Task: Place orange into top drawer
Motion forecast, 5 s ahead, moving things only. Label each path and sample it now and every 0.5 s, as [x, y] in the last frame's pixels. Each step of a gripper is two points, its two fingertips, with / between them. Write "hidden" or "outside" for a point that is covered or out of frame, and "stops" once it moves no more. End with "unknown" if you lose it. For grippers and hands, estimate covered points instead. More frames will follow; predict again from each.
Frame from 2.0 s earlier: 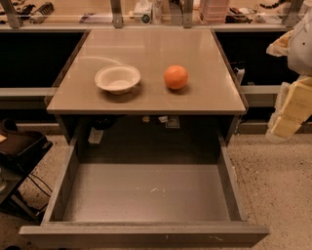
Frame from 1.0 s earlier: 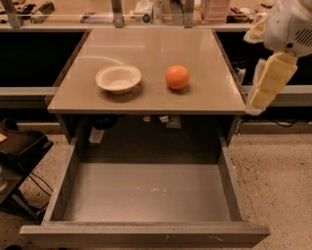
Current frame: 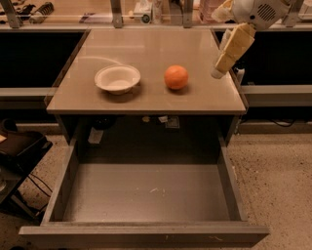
orange: [176, 77] [176, 77] [176, 77] [176, 77] [176, 77] [176, 77] [176, 77] [176, 77] [176, 78] [176, 78] [182, 71]
robot gripper with yellow fingers: [216, 75]/[213, 17] [202, 73]/[204, 20] [191, 73]/[195, 28] [185, 77]/[188, 36] [182, 83]/[184, 44] [173, 86]/[174, 49] [173, 91]/[174, 57] [170, 91]/[171, 61] [167, 87]/[168, 67] [167, 87]/[168, 67] [170, 79]/[173, 58]

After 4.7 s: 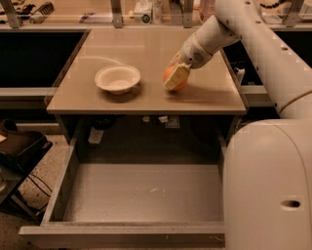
orange: [175, 79] [185, 67] [195, 54] [200, 50] [196, 60] [195, 120] [191, 154] [186, 169] [184, 171] [184, 174] [188, 179]
robot gripper with yellow fingers: [167, 86]/[168, 67] [172, 76]/[176, 54] [177, 66]/[184, 41] [179, 62]/[189, 34] [175, 72]/[187, 42] [174, 132]/[188, 101] [171, 167]/[185, 135] [167, 182]/[180, 150] [167, 183]/[178, 154] [170, 185]/[178, 160] [176, 190]/[181, 165]

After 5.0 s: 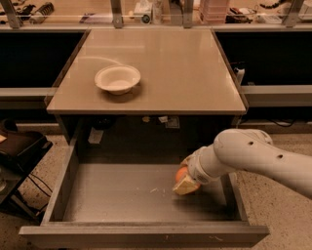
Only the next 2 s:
orange: [188, 179] [191, 183] [193, 185] [194, 185] [195, 185]
robot gripper with yellow fingers: [176, 190]/[181, 165] [179, 195]/[184, 169] [180, 199]/[187, 167] [180, 202]/[189, 162] [180, 206]/[191, 157]

